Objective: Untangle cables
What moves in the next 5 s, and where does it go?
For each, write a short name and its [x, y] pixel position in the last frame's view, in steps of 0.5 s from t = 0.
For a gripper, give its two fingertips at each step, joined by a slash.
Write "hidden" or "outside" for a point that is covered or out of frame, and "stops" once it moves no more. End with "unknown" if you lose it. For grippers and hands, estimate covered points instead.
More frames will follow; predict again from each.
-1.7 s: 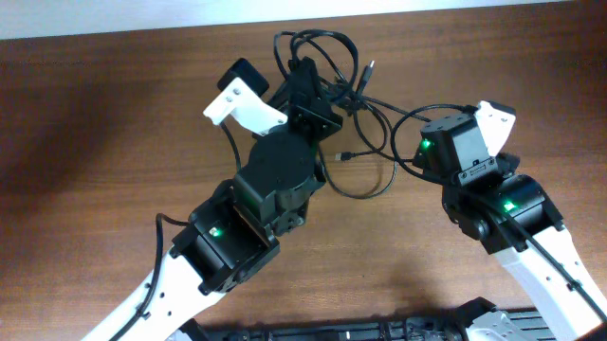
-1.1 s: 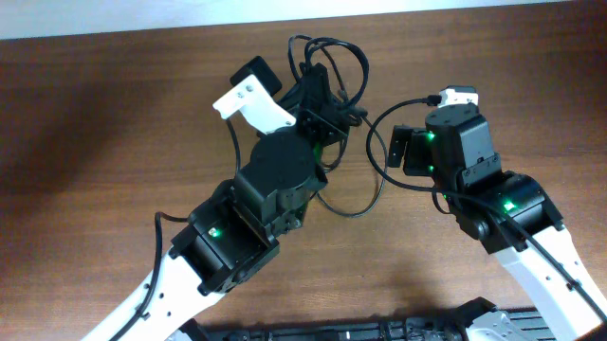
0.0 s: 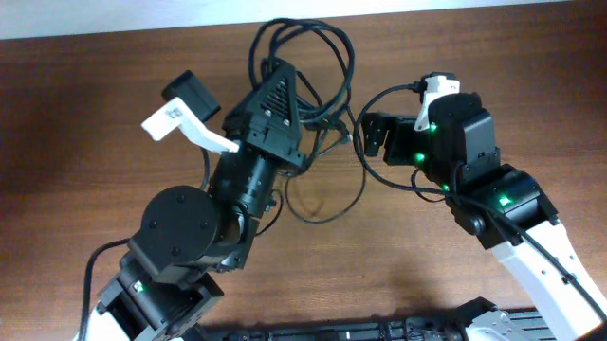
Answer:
black cable 1: [321, 133] [321, 135] [322, 138] [322, 140] [322, 140] [320, 134] [302, 139] [292, 150] [292, 150] [296, 152] [300, 154]
black cable 2: [303, 76] [308, 75] [312, 75] [317, 74] [322, 68] [324, 54] [283, 48] [252, 55] [252, 55] [257, 60] [261, 64]
black cable 3: [300, 89] [302, 88] [305, 87] [307, 85] [311, 83] [313, 70] [278, 64] [249, 68] [249, 68] [253, 73] [258, 78]
robot's left gripper: [287, 67]/[287, 67] [282, 57]/[282, 57] [286, 56]/[286, 56] [304, 70]/[304, 70] [306, 61]/[306, 61] [308, 50]/[308, 50] [262, 41]/[262, 41] [240, 47]/[240, 47] [239, 47]/[239, 47] [246, 46]/[246, 46] [250, 59]/[250, 59]
robot's right gripper: [364, 118]/[412, 120] [342, 117]/[387, 115] [319, 118]/[356, 109] [323, 119]/[358, 111] [341, 123]/[379, 118] [338, 130]/[377, 123] [352, 142]/[394, 132] [357, 152]/[400, 137] [343, 176]/[371, 145] [326, 158]/[326, 157] [333, 150]/[333, 150]

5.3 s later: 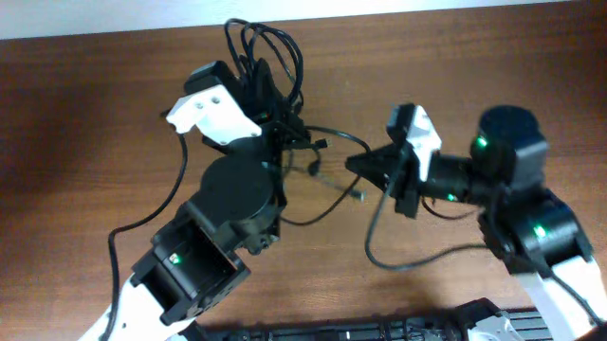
black cable 1: [321, 169] [340, 175] [393, 138] [505, 120] [598, 133] [562, 226] [595, 148] [599, 169] [595, 174] [591, 187] [591, 203]
black cable 2: [272, 76] [255, 95] [219, 108] [232, 112] [273, 114] [282, 117] stops
black cable 3: [271, 91] [264, 111] [229, 116] [235, 117] [271, 116] [279, 116] stops
robot's left gripper: [261, 64]/[261, 64] [238, 77]/[238, 77] [210, 100]/[210, 100] [225, 100]/[225, 100] [275, 107]/[275, 107] [283, 112]/[283, 112] stops
robot's right gripper: [349, 163]/[349, 163] [376, 173]/[376, 173] [413, 126]/[413, 126] [548, 87]/[548, 87] outside outside outside outside outside outside outside

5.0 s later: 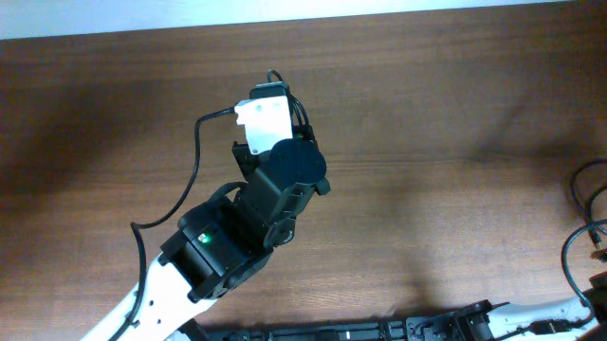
black cable 2: [283, 117] [303, 125] [332, 177] [346, 164] [359, 184] [366, 195] [359, 188] [352, 180] [346, 177] [344, 184] [345, 191]
black cable 3: [280, 116] [301, 127] [329, 186] [340, 174] [352, 191] [357, 200] [348, 188] [339, 177] [332, 170] [332, 176] [335, 184]
robot's left gripper: [285, 110]/[285, 110] [304, 121]/[304, 121] [348, 151]/[348, 151] [336, 149]/[336, 149] [353, 177]/[353, 177] [361, 183]/[361, 183] [323, 135]/[351, 189] [257, 125]/[300, 171] [264, 141]/[303, 188] [286, 127]/[318, 185] [315, 163]/[315, 163]
robot's right gripper: outside outside [474, 115]/[515, 109] [425, 157]/[451, 123] [384, 189]/[387, 137] [365, 183]/[365, 182] [372, 177]/[372, 177] [364, 156]/[364, 156] [354, 152]/[354, 151] [355, 158]/[354, 157] [344, 170]/[343, 169]

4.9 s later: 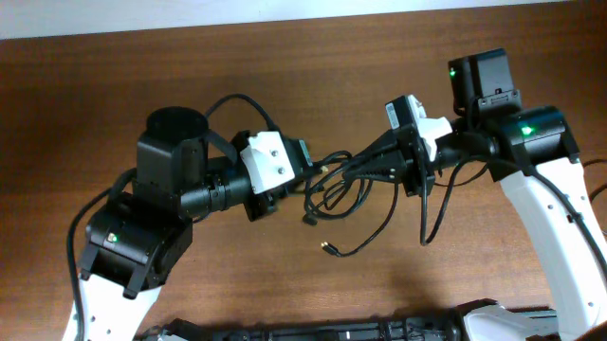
black cable 2: [345, 192] [342, 185] [308, 144] [292, 135] [299, 134] [325, 147] [333, 152] [338, 152] [333, 145] [316, 160] [323, 201]
black cable 3: [334, 185] [341, 180] [308, 152] [293, 144] [295, 146] [326, 160] [334, 165] [339, 166] [335, 162] [315, 175] [333, 199]
robot's left gripper: [310, 153]/[316, 168] [311, 157]/[311, 157] [281, 125]/[281, 125] [254, 112]/[254, 112] [270, 117]/[270, 117] [309, 126]/[309, 126] [322, 136]/[322, 136] [328, 123]/[328, 123] [311, 108]/[311, 108] [290, 110]/[290, 110] [272, 103]/[304, 129]
robot's right gripper: [344, 170]/[344, 169] [347, 193]/[340, 138] [354, 175]/[374, 133] [358, 176]/[384, 141] [348, 163]/[370, 124] [344, 157]/[364, 116] [342, 152]/[363, 114] [347, 162]/[373, 133] [377, 162]/[419, 141] [392, 152]/[440, 138] [391, 151]/[440, 137]

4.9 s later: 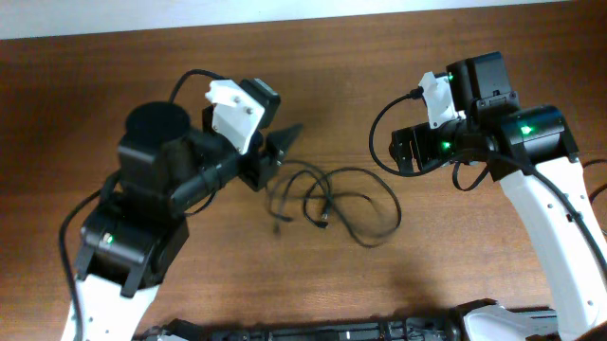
black cable 2: [322, 201] [326, 199] [327, 199] [327, 199] [327, 199] [327, 199] [327, 199] [326, 199] [325, 199] [349, 186] [360, 178]
black cable 3: [332, 199] [339, 198] [341, 197] [341, 197] [341, 197] [341, 197] [341, 197] [339, 195] [339, 189] [363, 152] [379, 93]
robot's left gripper: [278, 106]/[300, 125] [255, 103]/[305, 136] [230, 108]/[285, 130] [229, 114]/[284, 136] stops
robot's right gripper: [391, 151]/[440, 137] [387, 152]/[434, 139] [376, 157]/[420, 147] [365, 193]/[398, 171] [345, 225]/[370, 199] [344, 234]/[369, 208] [356, 233]/[364, 224] [358, 241]/[362, 236] [351, 211]/[352, 210] [368, 146]/[368, 146] [374, 70]/[374, 70]

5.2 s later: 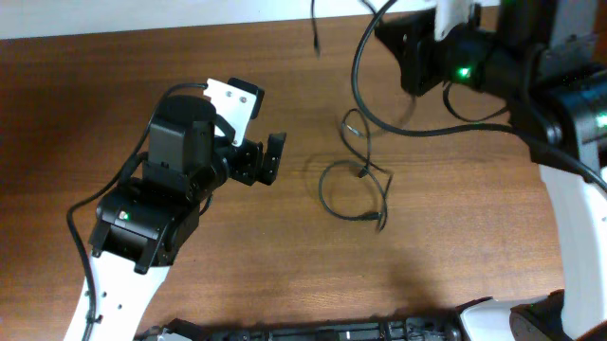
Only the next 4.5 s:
black cable 2: [357, 178] [363, 179] [368, 180] [372, 180] [373, 180] [375, 180] [376, 180] [385, 182] [395, 184] [395, 184]
black cable 3: [379, 66] [413, 92] [447, 118] [467, 134] [472, 141] [472, 144] [498, 149] [525, 146] [531, 139] [522, 131]
robot's right gripper: [378, 28]/[378, 27] outside [456, 47]/[456, 47] [472, 92]/[472, 92] [496, 84]/[496, 84] [492, 86]/[492, 86] [530, 93]/[531, 93] outside [567, 57]/[567, 57] [538, 66]/[538, 66]

